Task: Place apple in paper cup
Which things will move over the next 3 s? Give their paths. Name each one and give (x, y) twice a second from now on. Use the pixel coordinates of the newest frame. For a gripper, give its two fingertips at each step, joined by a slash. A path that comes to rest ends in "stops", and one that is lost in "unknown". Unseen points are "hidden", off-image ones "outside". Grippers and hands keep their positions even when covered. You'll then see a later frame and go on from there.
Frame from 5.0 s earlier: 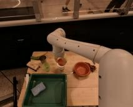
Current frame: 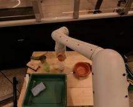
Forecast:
red apple: (61, 57) (61, 57) (60, 59) (61, 64) stops
robot's right gripper: (63, 59)/(57, 58) (66, 59)/(55, 58) (67, 59)/(54, 58) stops

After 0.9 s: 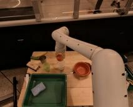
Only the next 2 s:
red apple: (60, 57) (61, 63) stops

